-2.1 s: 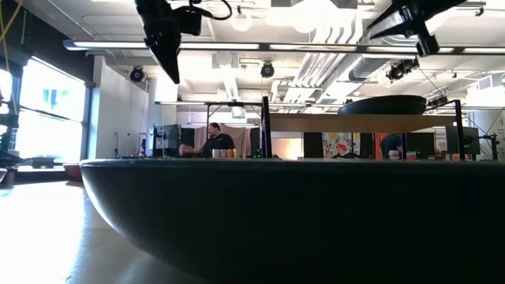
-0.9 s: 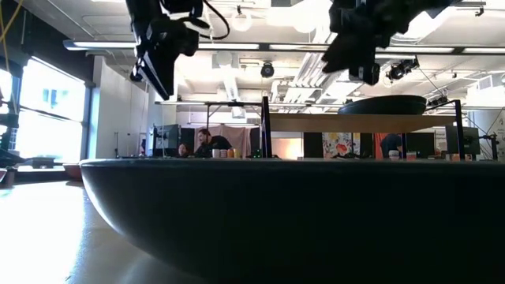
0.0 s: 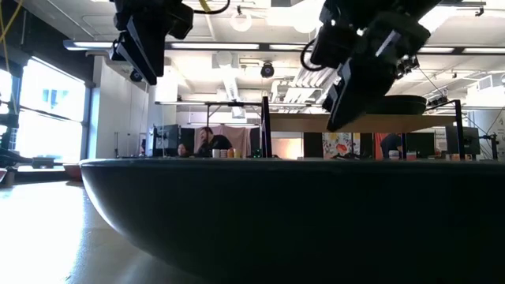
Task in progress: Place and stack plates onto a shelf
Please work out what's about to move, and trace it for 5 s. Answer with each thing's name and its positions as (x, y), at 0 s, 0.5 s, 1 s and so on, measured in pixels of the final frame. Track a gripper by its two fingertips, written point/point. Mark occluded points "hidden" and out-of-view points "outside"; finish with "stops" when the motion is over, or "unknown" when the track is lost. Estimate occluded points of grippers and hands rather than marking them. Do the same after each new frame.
purple plate: hidden hidden hidden hidden hidden hidden (300, 133) (322, 76) (341, 38) (368, 41) (375, 64)
robot's left gripper: (155, 85)/(160, 78) (156, 84)/(162, 79) (160, 83)/(166, 77) (166, 82)/(172, 75) (167, 81)/(173, 75) (168, 81)/(173, 75) (172, 83)/(175, 78) (173, 83)/(175, 78) (174, 83)/(175, 79) (178, 91)/(182, 88) (178, 96)/(183, 94)
robot's right gripper: (337, 126)/(332, 131) (332, 149)/(325, 149) (336, 175)/(329, 174) (340, 187)/(332, 185) (334, 186)/(333, 186) (338, 173)/(338, 173) (317, 104)/(317, 104) (321, 40)/(321, 40) (338, 21)/(338, 21) (366, 33)/(366, 33) (377, 75)/(377, 75)

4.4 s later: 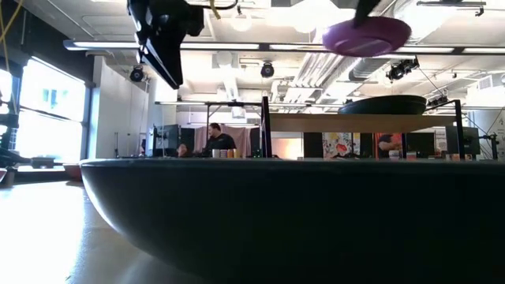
purple plate: (367, 36) (373, 59) (380, 82) (383, 93) (386, 95) stops
robot's left gripper: (178, 89)/(181, 86) (178, 95)/(183, 93) (178, 97)/(183, 95) (178, 97)/(183, 95) (184, 96)/(189, 93) (183, 96)/(189, 93) (164, 101)/(168, 99) (139, 119)/(145, 120) (113, 147)/(118, 150) (115, 161)/(120, 164) (106, 171)/(111, 174)
robot's right gripper: (357, 28)/(357, 28) (376, 67)/(376, 67) (373, 86)/(373, 86) (375, 91)/(375, 91) (383, 94)/(383, 94) (382, 93)/(381, 92) (364, 54)/(364, 55) (358, 45)/(360, 46) stops

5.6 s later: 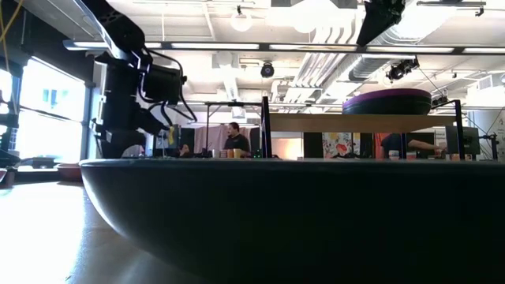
red plate: (105, 170) (102, 168) (107, 153) (123, 124) (139, 95) (155, 61) (178, 41) (199, 28) (209, 18) (211, 11) (214, 5)
robot's left gripper: (109, 173)/(109, 173) (110, 168)/(110, 168) (107, 147)/(107, 147) (110, 128)/(110, 128) (126, 80)/(126, 80) (129, 45)/(129, 45) (143, 34)/(143, 34) (162, 28)/(162, 28) (165, 18)/(165, 18) (167, 8)/(167, 8) (167, 8)/(167, 8)
robot's right gripper: (358, 45)/(360, 47) (357, 44)/(359, 46) (354, 29)/(357, 34) (334, 28)/(336, 35) (298, 18)/(299, 27) outside outside outside outside outside/(256, 0) outside

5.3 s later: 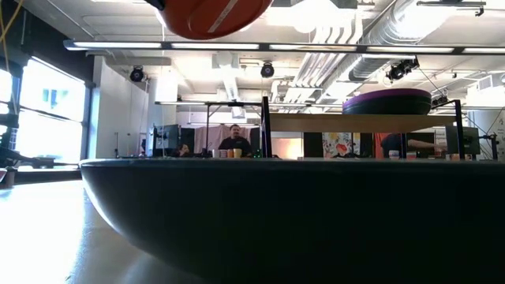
red plate: (215, 1) (215, 1) (218, 0) (216, 1) (210, 7) (214, 16) (217, 25) (221, 34) (226, 41) (247, 51) (270, 68)
robot's left gripper: (168, 8)/(168, 8) (168, 8)/(168, 8) (168, 8)/(168, 8) (165, 10)/(165, 10) (155, 23)/(154, 23) (161, 28)/(161, 28) (164, 31)/(163, 31) (170, 52)/(165, 54) (178, 52)/(166, 58) (177, 33)/(168, 40) (162, 23)/(158, 28)
robot's right gripper: outside (271, 4)/(276, 12) (268, 9)/(274, 17) (267, 12)/(274, 20) (266, 12)/(272, 20) (265, 15)/(272, 23) (265, 28)/(267, 30) (269, 31)/(269, 31) (276, 37)/(276, 37) (293, 50)/(293, 50) (308, 63)/(308, 63)

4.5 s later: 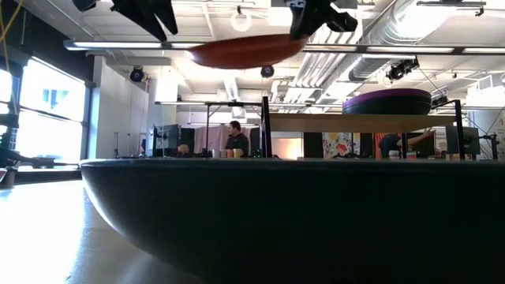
red plate: (247, 51) (270, 68) (296, 75) (328, 71) (357, 73) (381, 81) (382, 87) (383, 92) (384, 91) (383, 94) (383, 95)
robot's left gripper: (177, 33)/(168, 40) (162, 23)/(158, 28) (147, 32)/(147, 37) (136, 45)/(138, 49) (134, 49)/(138, 53) (135, 53)/(138, 56) (134, 54)/(137, 57) (133, 56)/(136, 59) (133, 57)/(136, 60) (138, 55)/(141, 58) (141, 57)/(145, 59)
robot's right gripper: (293, 50)/(293, 50) (308, 63)/(308, 63) (324, 67)/(324, 67) (352, 63)/(352, 63) (396, 61)/(396, 61) (419, 75)/(419, 75) (425, 82)/(425, 82) (417, 89)/(417, 89) (415, 89)/(419, 89) (418, 82)/(428, 84) (403, 72)/(411, 76)

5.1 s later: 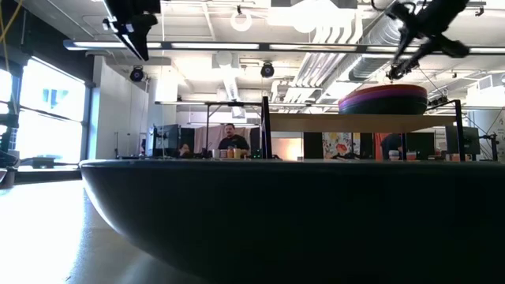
grey plate: hidden hidden hidden hidden hidden hidden hidden hidden hidden (204, 154) (204, 112)
robot's left gripper: (142, 60)/(147, 61) (162, 84)/(163, 82) (180, 103)/(177, 101) (179, 131)/(175, 130) (183, 150)/(178, 150) (185, 160)/(179, 162) (187, 162)/(181, 165) (187, 175)/(181, 178) (185, 174)/(185, 174) (180, 162)/(179, 162) (178, 116)/(178, 116)
robot's right gripper: (391, 65)/(398, 69) (353, 19)/(355, 27) (345, 10)/(347, 17) (346, 22)/(349, 29) (347, 23)/(349, 30) (347, 23)/(349, 30) (347, 24)/(350, 30) (347, 24)/(350, 31) (347, 24)/(350, 31) (341, 31)/(345, 40) (314, 23)/(318, 34)

